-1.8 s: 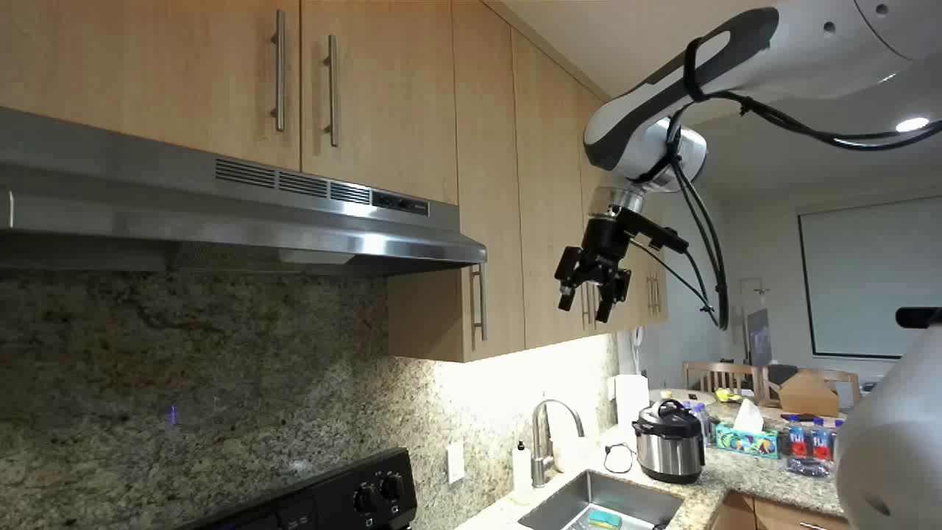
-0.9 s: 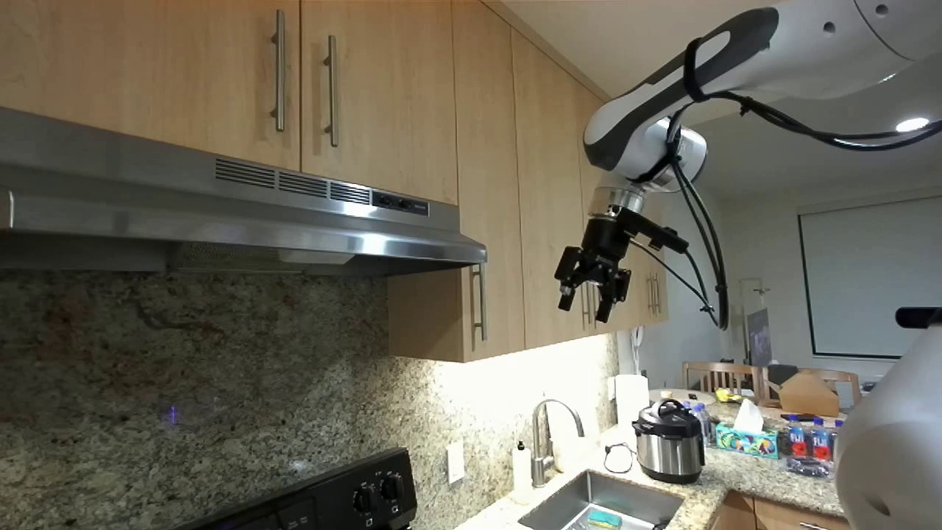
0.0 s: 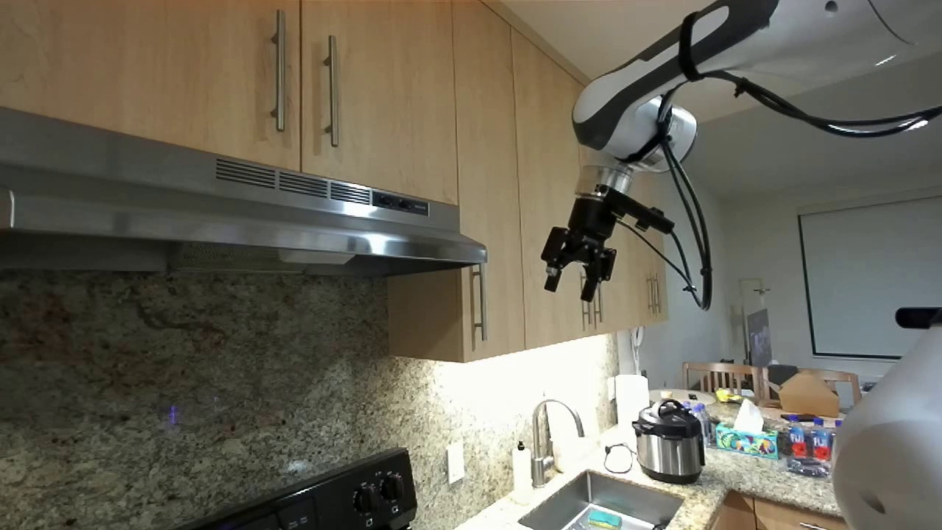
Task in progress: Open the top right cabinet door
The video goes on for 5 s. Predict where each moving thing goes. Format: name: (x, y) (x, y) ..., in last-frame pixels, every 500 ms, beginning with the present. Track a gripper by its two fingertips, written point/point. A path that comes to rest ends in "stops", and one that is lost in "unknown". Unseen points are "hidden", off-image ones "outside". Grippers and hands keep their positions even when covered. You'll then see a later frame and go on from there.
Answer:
gripper: (585, 301)/(551, 292) (579, 275)/(547, 266) (553, 229)/(530, 222) (524, 193)/(512, 185) (483, 168)/(476, 158) (471, 170)/(463, 160) (469, 165)/(460, 157) (457, 137)/(452, 131) (441, 121)/(435, 119) (394, 103)/(375, 104) (365, 92)/(331, 95)

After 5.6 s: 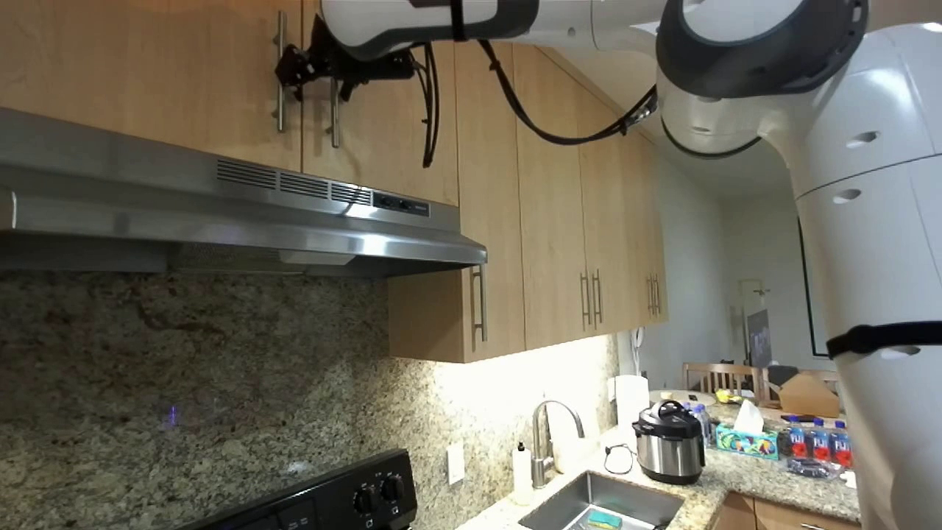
wooden cabinet door with metal handle: (380, 85) (380, 85) (380, 85) (380, 85) (380, 85) (381, 85) (385, 84) (393, 83) (410, 81) (435, 80) (467, 81)
gripper: (342, 96)/(297, 99) (351, 90)/(304, 95) (375, 87)/(329, 90) (376, 103)/(331, 107) (380, 105)/(335, 108) (382, 105)/(336, 106) (388, 99)/(342, 100) (399, 96)/(355, 94) (419, 93)/(380, 86) (471, 80)/(438, 73) (517, 83)/(500, 73)

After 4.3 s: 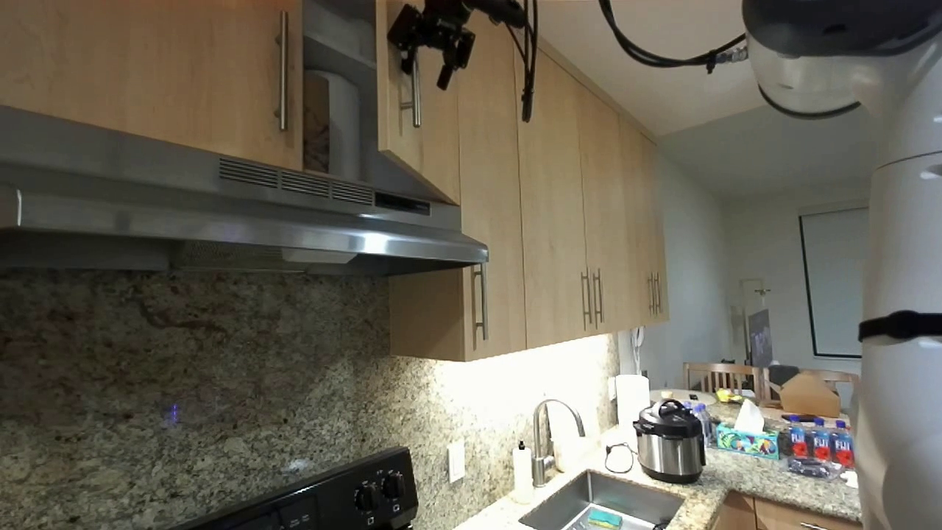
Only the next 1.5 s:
wooden cabinet door with metal handle: (419, 79) (452, 81) (485, 82) (515, 82)
gripper: (442, 87)/(405, 80) (501, 78)/(477, 70) (539, 90)/(531, 79) (591, 102)/(593, 102)

